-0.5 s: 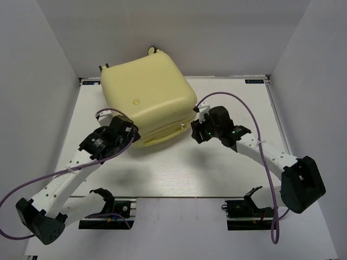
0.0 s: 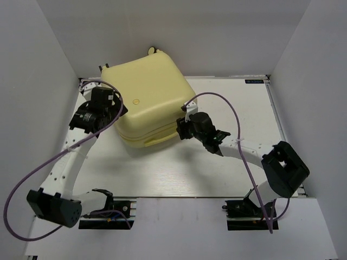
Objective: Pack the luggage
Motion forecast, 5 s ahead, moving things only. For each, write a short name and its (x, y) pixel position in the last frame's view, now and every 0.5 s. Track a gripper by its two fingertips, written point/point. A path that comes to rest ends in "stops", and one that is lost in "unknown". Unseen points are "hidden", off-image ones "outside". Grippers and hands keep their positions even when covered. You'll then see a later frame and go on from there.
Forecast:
pale yellow hard-shell suitcase: (148, 99) (148, 99) (148, 99) (148, 99) (148, 99) (148, 99) (148, 99) (147, 98) (144, 97) (139, 96) (129, 95)
robot's left gripper: (105, 121)/(122, 109) (107, 117)/(121, 105) (106, 115)/(119, 103) (138, 130)/(155, 141) (165, 143)/(172, 155) (162, 132)/(169, 141) (163, 139)/(163, 140) (160, 138)/(162, 139) (161, 136)/(163, 137) (163, 133)/(166, 134) (160, 129)/(163, 129)
robot's right gripper: (177, 129)/(185, 124) (183, 124)/(183, 124) (185, 124)/(185, 124) (185, 124)/(185, 124) (184, 125)/(184, 125) (185, 125)/(185, 125) (187, 123)/(187, 123) (194, 122)/(194, 122) (195, 114)/(195, 114) (194, 106)/(194, 106) (184, 93)/(184, 93)

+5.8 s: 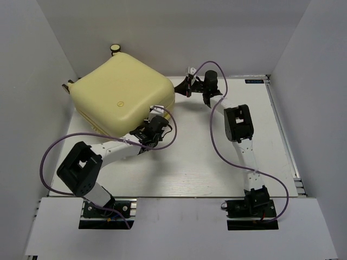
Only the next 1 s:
pale yellow hard-shell suitcase: (121, 96) (114, 102) (110, 106)
robot's left gripper: (152, 135)/(155, 135) (145, 140)/(148, 140) (134, 139)/(153, 145)
robot's right gripper: (173, 89)/(173, 89) (164, 89)/(166, 85) (199, 68)/(213, 62)

